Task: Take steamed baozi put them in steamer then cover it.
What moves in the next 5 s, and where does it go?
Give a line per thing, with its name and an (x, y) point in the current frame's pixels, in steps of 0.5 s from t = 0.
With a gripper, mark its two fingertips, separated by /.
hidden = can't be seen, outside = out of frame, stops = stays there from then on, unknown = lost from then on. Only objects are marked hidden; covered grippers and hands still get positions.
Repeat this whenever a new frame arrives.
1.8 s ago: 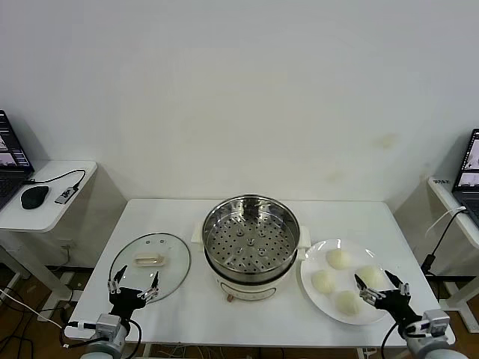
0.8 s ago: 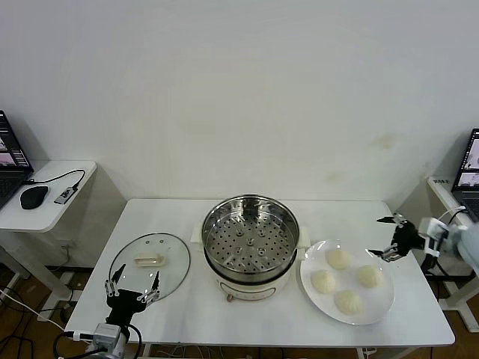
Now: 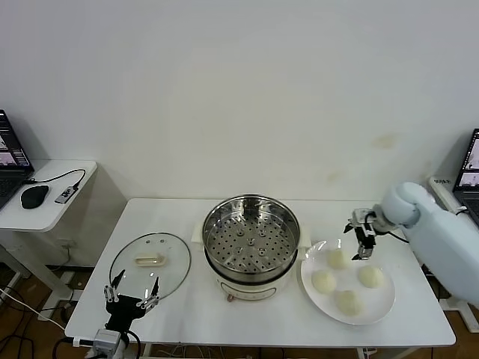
white baozi: (338, 259) (338, 259) (338, 259) (336, 257) (331, 227) (313, 203) (277, 190) (257, 196) (252, 210) (251, 216) (250, 218)
robot's left gripper: (126, 269)/(159, 277) (129, 271)/(161, 279) (129, 273)/(162, 280) (131, 273)/(164, 281) (133, 270)/(165, 279) (128, 269)/(161, 276) (125, 273)/(158, 280) (125, 275)/(158, 282) (127, 277)/(160, 284) (129, 278)/(162, 285) (131, 279)/(163, 286)
robot's right gripper: (343, 237)/(349, 262) (339, 245)/(346, 269) (338, 247)/(344, 270) (339, 250)/(342, 265) (336, 217)/(340, 233) (295, 180)/(303, 196) (258, 179)/(274, 190) (246, 198)/(263, 204) (242, 213)/(260, 217) (244, 215)/(261, 219) (241, 214)/(263, 220)

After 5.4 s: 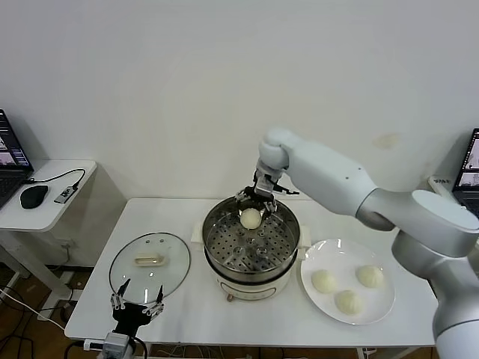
white baozi: (323, 281) (323, 281) (323, 281) (323, 281) (323, 281) (323, 281) (323, 281) (323, 281) (323, 280) (337, 254) (319, 218)
robot's left gripper: (132, 278)/(164, 285) (134, 277)/(166, 284) (132, 280)/(165, 287) (133, 283)/(166, 290) (137, 284)/(169, 292) (137, 285)/(169, 292) (139, 286)/(170, 293) (140, 287)/(171, 294) (141, 287)/(172, 294) (142, 280)/(173, 288) (139, 275)/(170, 283)
robot's right gripper: (239, 205)/(264, 217) (283, 176)/(298, 200) (335, 203)/(341, 230) (342, 239)/(344, 266) (338, 261)/(339, 288) (332, 267)/(333, 293) (326, 270)/(326, 296) (326, 271)/(326, 295) (327, 271)/(327, 289) (344, 241)/(344, 259) (321, 201)/(321, 219)

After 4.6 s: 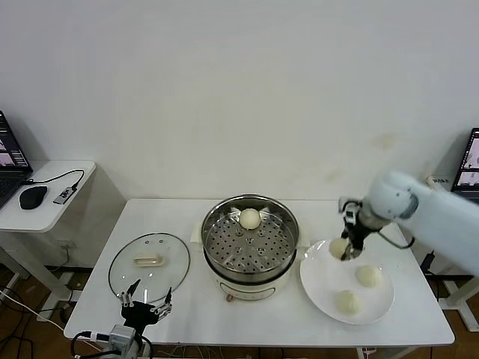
white baozi: (340, 248) (314, 211) (267, 206) (237, 224) (230, 231) (228, 234) (225, 237) stops
robot's left gripper: (142, 279)/(173, 287) (138, 274)/(169, 282) (136, 273)/(168, 281) (136, 274)/(168, 281) (139, 275)/(170, 282) (141, 276)/(172, 283) (143, 279)/(174, 286) (142, 282)/(173, 290) (141, 288)/(173, 296) (141, 292)/(173, 300) (141, 294)/(172, 303)
robot's right gripper: (345, 231)/(345, 249) (311, 197)/(311, 216) (260, 201)/(261, 219) (235, 222)/(236, 240) (228, 229)/(229, 246) (227, 224)/(228, 248) (251, 208)/(253, 234) (319, 210)/(325, 238) (350, 255)/(358, 284) (354, 280)/(362, 310) (351, 285)/(357, 314)

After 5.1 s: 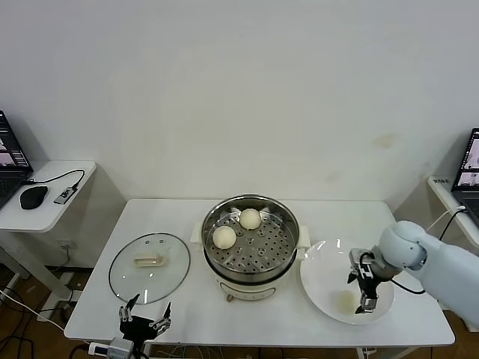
white baozi: (348, 302) (348, 301) (347, 300) (344, 284) (336, 246) (306, 212) (272, 214) (253, 234) (250, 245) (247, 255) (246, 260)
robot's left gripper: (141, 294)/(172, 302) (141, 295)/(172, 304) (141, 298)/(172, 306) (143, 297)/(173, 305) (142, 289)/(173, 297) (137, 286)/(169, 293) (132, 285)/(166, 292) (133, 285)/(166, 291) (134, 287)/(167, 293) stops
robot's right gripper: (350, 285)/(356, 314) (349, 288)/(354, 316) (349, 290)/(353, 316) (350, 287)/(353, 305) (342, 239)/(346, 256) (295, 204)/(309, 220) (259, 213)/(279, 219) (242, 238)/(262, 237) (237, 257)/(256, 253) (238, 264)/(257, 261) (233, 247)/(263, 248)

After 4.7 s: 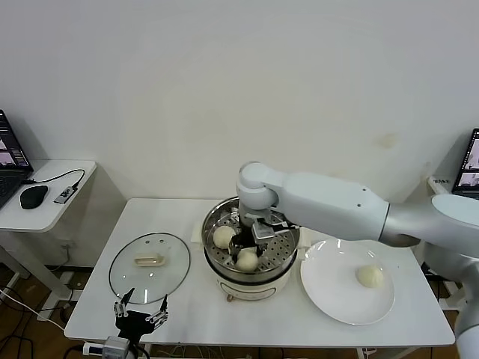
white baozi: (370, 276) (370, 276) (370, 276) (370, 276) (370, 276) (370, 276) (370, 276) (370, 276) (369, 276) (367, 270) (364, 257)
robot's left gripper: (136, 288)/(168, 294) (138, 287)/(170, 294) (139, 285)/(171, 292) (138, 289)/(169, 296) (138, 293)/(169, 299) (138, 296)/(169, 302) (140, 297)/(171, 304) (142, 300)/(172, 307) (143, 301)/(173, 308) (143, 301)/(173, 307) (141, 293)/(172, 300)
robot's right gripper: (236, 263)/(258, 260) (242, 230)/(273, 238) (310, 203)/(329, 230) (350, 221)/(359, 249) (365, 242)/(371, 269) (370, 253)/(376, 280) (372, 262)/(379, 288) (369, 263)/(375, 288) (369, 263)/(375, 289) (372, 266)/(375, 284) (367, 253)/(370, 270)

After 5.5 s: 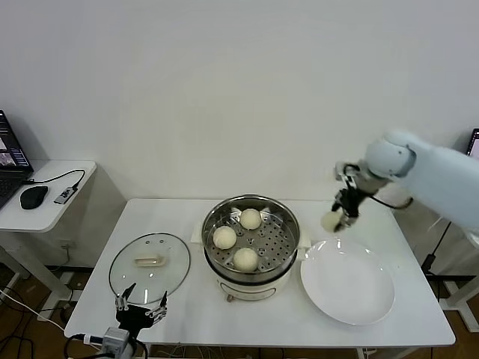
white baozi: (332, 221) (293, 209) (272, 225) (272, 234) stops
robot's left gripper: (137, 283)/(168, 291) (138, 281)/(169, 289) (137, 278)/(169, 286) (139, 278)/(170, 286) (139, 278)/(170, 286) (133, 272)/(165, 278) (130, 265)/(162, 270) (122, 254)/(155, 261) (124, 238)/(145, 254) (135, 242)/(141, 260) (139, 241)/(143, 260)
robot's right gripper: (331, 214)/(334, 230) (294, 203)/(296, 220) (275, 219)/(277, 235) (274, 229)/(276, 245) (276, 222)/(278, 246) (284, 185)/(280, 211) (319, 158)/(299, 179) (383, 184)/(354, 190) (409, 232)/(379, 229) (419, 245)/(388, 241) (424, 252)/(392, 246)

